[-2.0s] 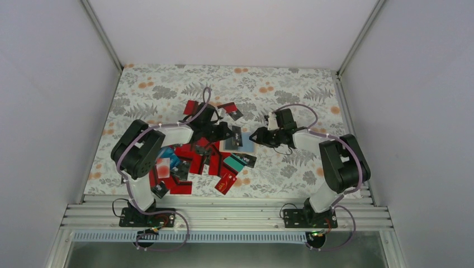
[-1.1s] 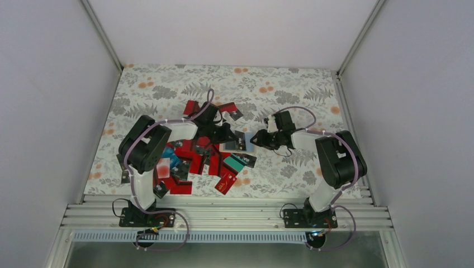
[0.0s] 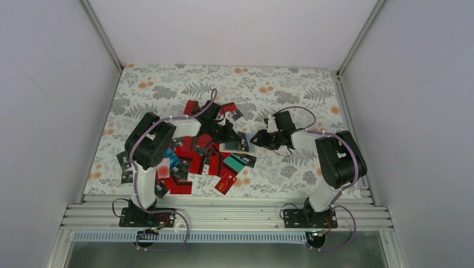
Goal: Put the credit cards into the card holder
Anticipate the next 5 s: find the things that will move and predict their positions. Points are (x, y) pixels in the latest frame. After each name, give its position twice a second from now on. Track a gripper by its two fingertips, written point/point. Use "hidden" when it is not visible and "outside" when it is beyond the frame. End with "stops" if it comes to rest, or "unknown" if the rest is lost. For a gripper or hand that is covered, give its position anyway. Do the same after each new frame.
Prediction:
robot's left gripper: (239, 140)/(239, 140) (240, 139)/(240, 139) (240, 139)/(241, 139) (239, 140)/(241, 139) (240, 139)/(245, 137) (241, 138)/(250, 137) (239, 137)/(251, 137) (236, 130)/(244, 131) (238, 136)/(239, 136) (238, 140)/(239, 140) (239, 140)/(239, 140)

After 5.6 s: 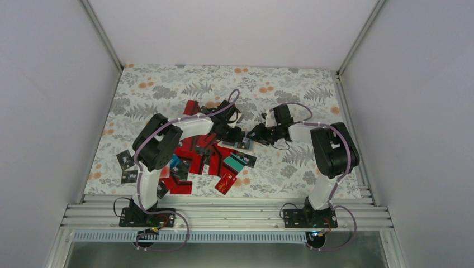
robot's left gripper: (239, 140)/(239, 141) (239, 141)/(239, 141) (239, 141)/(240, 141) (239, 141)/(239, 141) (236, 138)/(236, 138) (223, 133)/(224, 133) (206, 139)/(206, 139) (208, 160)/(212, 161) (203, 170)/(207, 170) (205, 168)/(208, 168) (207, 159)/(219, 160)
robot's right gripper: (247, 136)/(251, 139) (245, 137)/(249, 140) (244, 137)/(249, 140) (242, 136)/(247, 138) (240, 134)/(245, 137) (232, 131)/(237, 133) (223, 127)/(228, 128) (234, 145)/(241, 145) (224, 160)/(231, 160) (220, 160)/(227, 161) (220, 159)/(227, 160)

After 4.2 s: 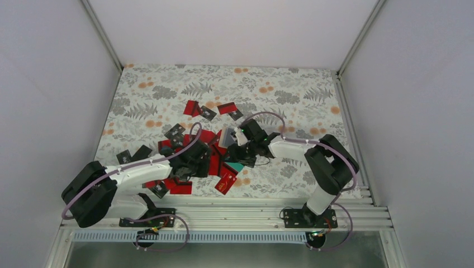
red card with black stripe: (216, 165) (216, 165) (216, 165) (216, 165) (216, 166) (217, 167) (217, 168) (218, 165) (219, 157) (222, 148) (229, 135)
robot's left gripper: (204, 170)/(207, 170) (206, 164)/(213, 165) (207, 157)/(221, 160) (209, 157)/(226, 161) (210, 157)/(227, 161) (211, 158)/(225, 161) (213, 158)/(226, 160) (212, 159)/(224, 162) (214, 156)/(225, 158) (218, 137)/(230, 138) (225, 123)/(236, 123)
robot's right gripper: (222, 160)/(229, 161) (219, 160)/(226, 161) (223, 156)/(231, 157) (245, 146)/(253, 147) (250, 147)/(258, 148) (252, 146)/(259, 147) (253, 148)/(260, 150) (251, 148)/(258, 149) (249, 148)/(255, 149) (246, 146)/(252, 147) (242, 140)/(247, 141)

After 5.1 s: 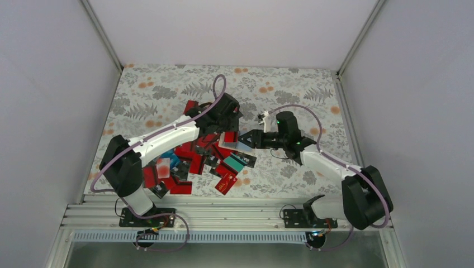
red card with black stripe: (231, 133) (232, 131) (234, 129) (241, 123) (242, 117) (240, 118) (237, 120) (234, 122) (234, 129) (236, 131) (237, 133)
robot's left gripper: (226, 121)/(238, 121) (227, 120)/(239, 120) (223, 117)/(240, 117) (213, 114)/(229, 116) (226, 114)/(231, 117) (233, 115)/(235, 117) (238, 116)/(238, 116) (231, 121)/(231, 121) (231, 130)/(232, 131) (234, 132)/(234, 132) (235, 134)/(236, 134)
robot's right gripper: (238, 139)/(243, 139) (233, 135)/(236, 136) (234, 133)/(234, 133) (243, 128)/(243, 128) (244, 124)/(244, 124) (245, 122)/(245, 122) (245, 120)/(246, 118) (249, 127)/(254, 127) (249, 139)/(253, 141) (252, 144)/(256, 145) (252, 143)/(256, 145)

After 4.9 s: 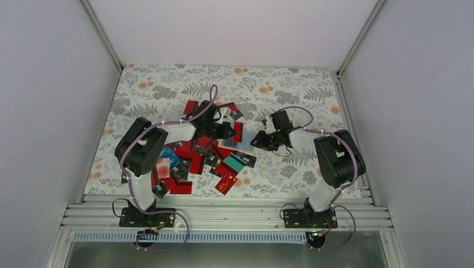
red card with black stripe: (238, 133) (235, 134) (236, 136) (239, 138) (240, 139) stops
robot's left gripper: (235, 134)/(235, 134) (233, 136)/(233, 136) (233, 138)/(233, 137) (237, 140)/(237, 139) (237, 140)/(238, 140) (239, 140)/(239, 140) (240, 140)/(240, 140) (242, 141)/(243, 141) (241, 142)/(245, 141) (238, 141)/(246, 140) (236, 141)/(247, 139)

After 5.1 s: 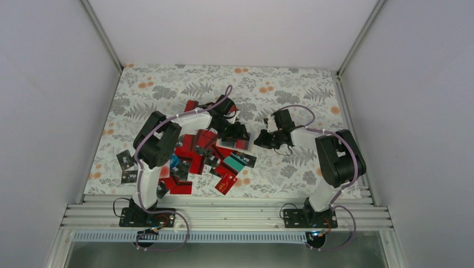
robot's left gripper: (238, 141)/(249, 139) (238, 141)/(251, 140) (231, 123)/(243, 124) (233, 136)/(236, 136) (236, 140)/(237, 140) stops
robot's right gripper: (255, 143)/(255, 143) (254, 137)/(255, 137) (250, 130)/(258, 132) (248, 132)/(256, 134) (248, 137)/(255, 140) (247, 140)/(254, 143) (247, 135)/(253, 138) stops

